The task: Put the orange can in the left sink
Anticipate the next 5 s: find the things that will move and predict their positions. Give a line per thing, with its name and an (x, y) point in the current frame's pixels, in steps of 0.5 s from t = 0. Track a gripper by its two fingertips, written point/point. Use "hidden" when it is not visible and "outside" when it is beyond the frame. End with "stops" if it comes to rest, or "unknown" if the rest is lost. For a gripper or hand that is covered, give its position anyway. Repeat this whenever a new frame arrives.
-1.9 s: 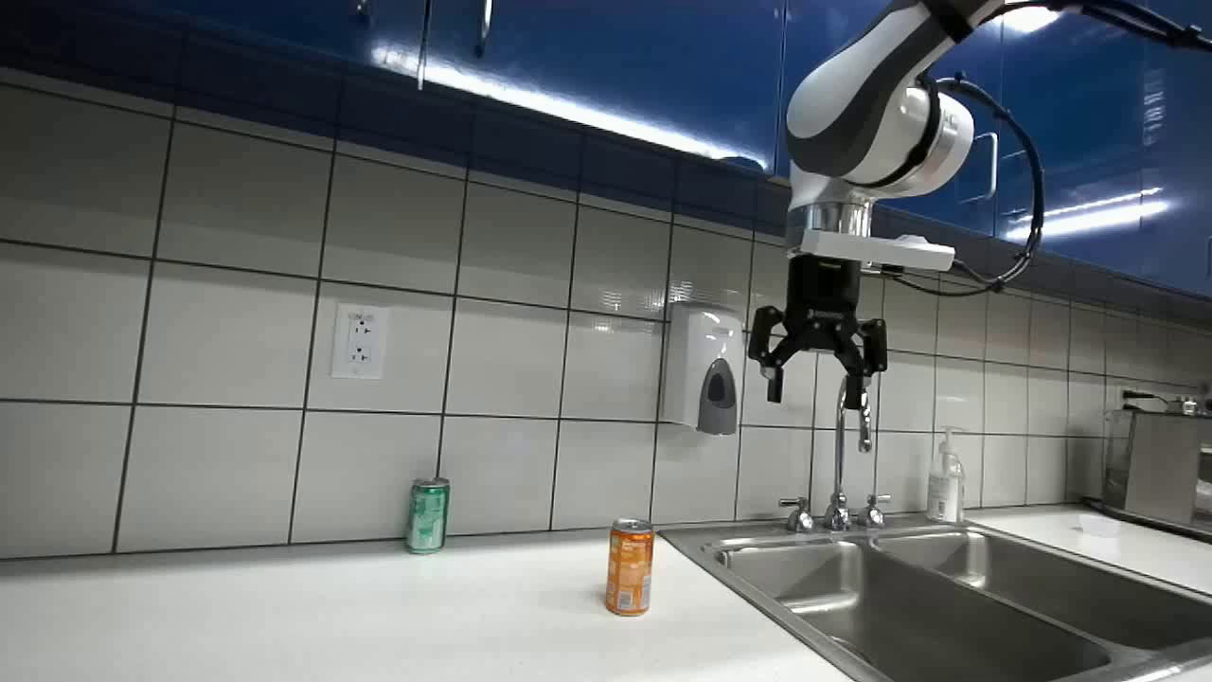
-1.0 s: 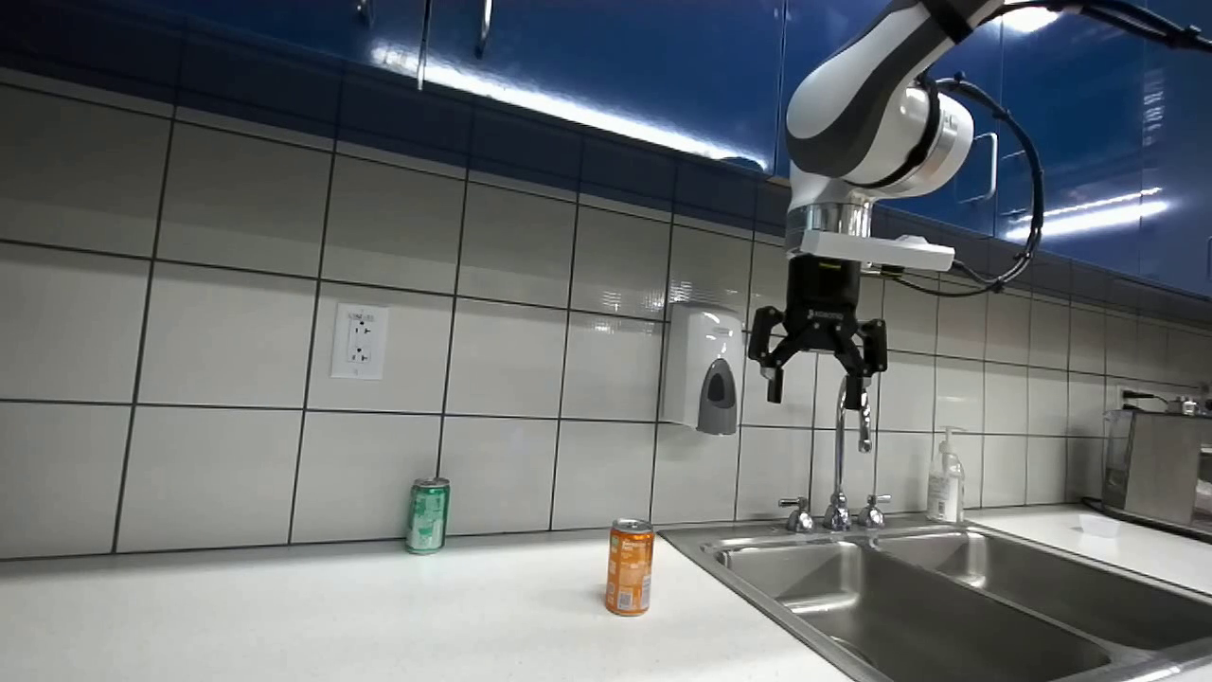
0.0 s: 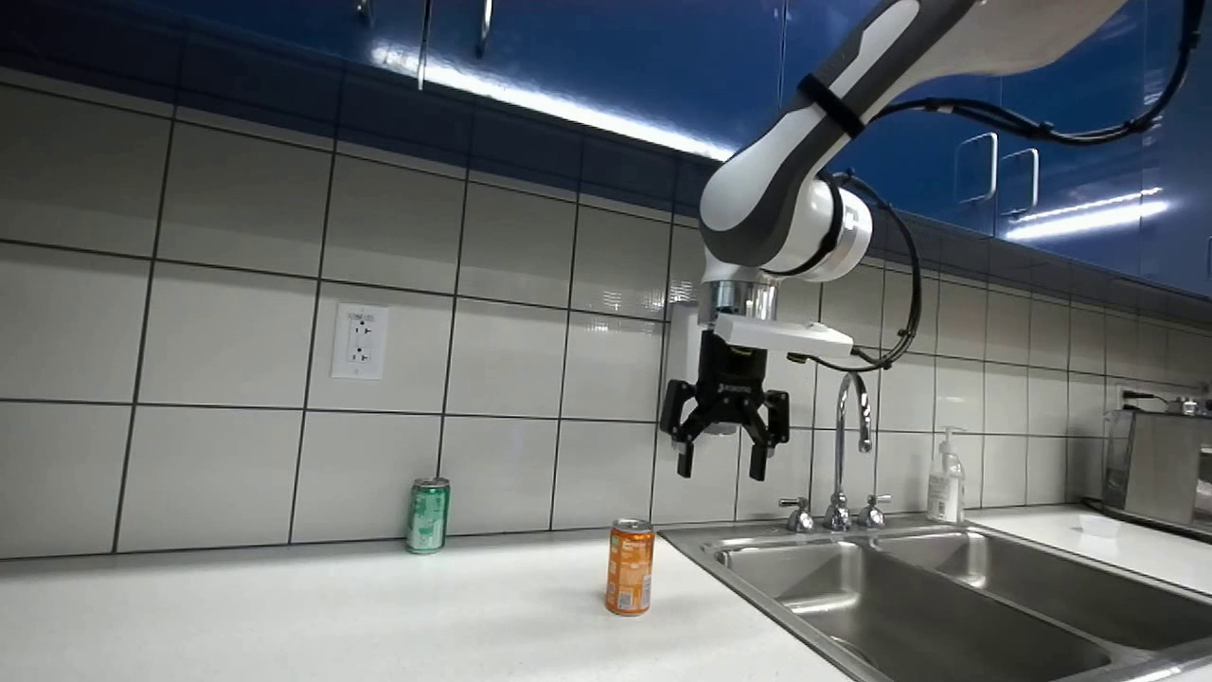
orange can: (631, 566) (631, 566) (631, 566) (631, 566) (631, 566) (635, 548) (639, 530) (654, 516) (712, 522) (770, 528) (816, 547)
gripper: (753, 477)/(688, 475) (719, 504)/(658, 505) (691, 526)/(633, 530) (667, 547)/(611, 553) (654, 557)/(600, 563) (644, 567)/(607, 571) (645, 544)/(608, 548) (672, 516)/(636, 519) (733, 522)/(697, 524) (791, 525)/(756, 527) (840, 542)/(806, 544)

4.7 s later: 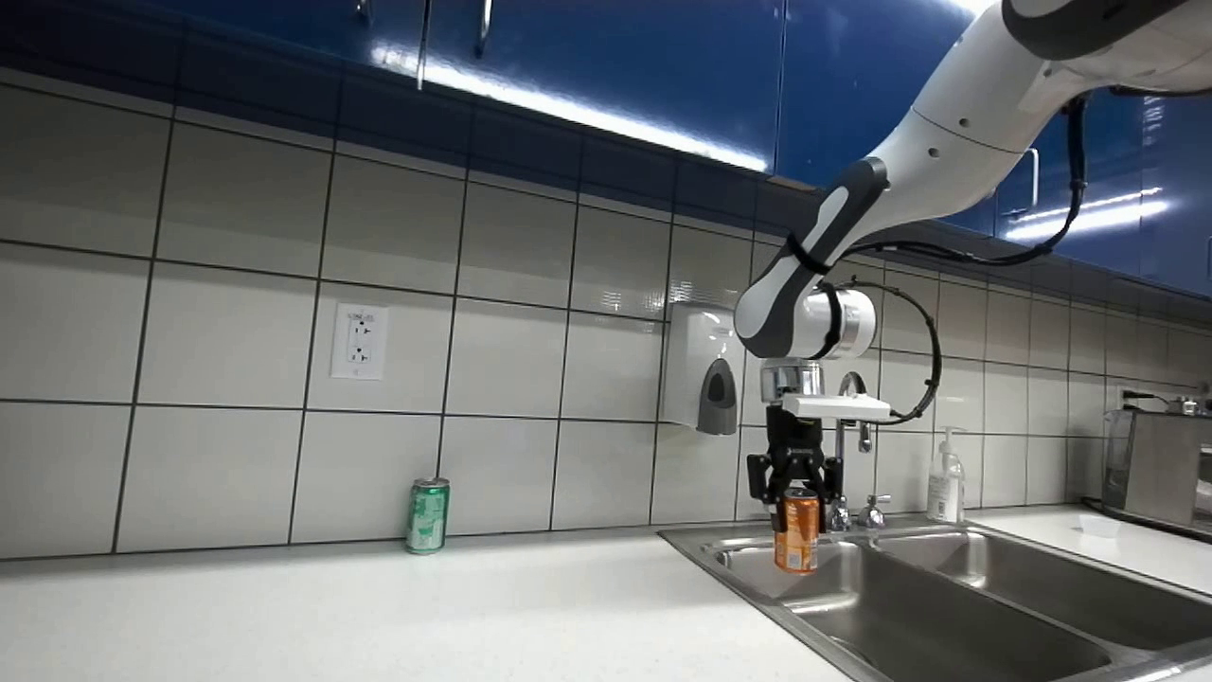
orange can: (797, 530) (832, 562) (868, 594) (898, 624) (909, 648) (919, 671) (924, 680) stops
gripper: (817, 532)/(782, 534) (856, 553)/(821, 555) (890, 585)/(855, 587) (918, 624)/(881, 627) (932, 665)/(894, 669) outside outside outside (940, 672)/(886, 675) (914, 621)/(864, 626) (889, 580)/(845, 589)

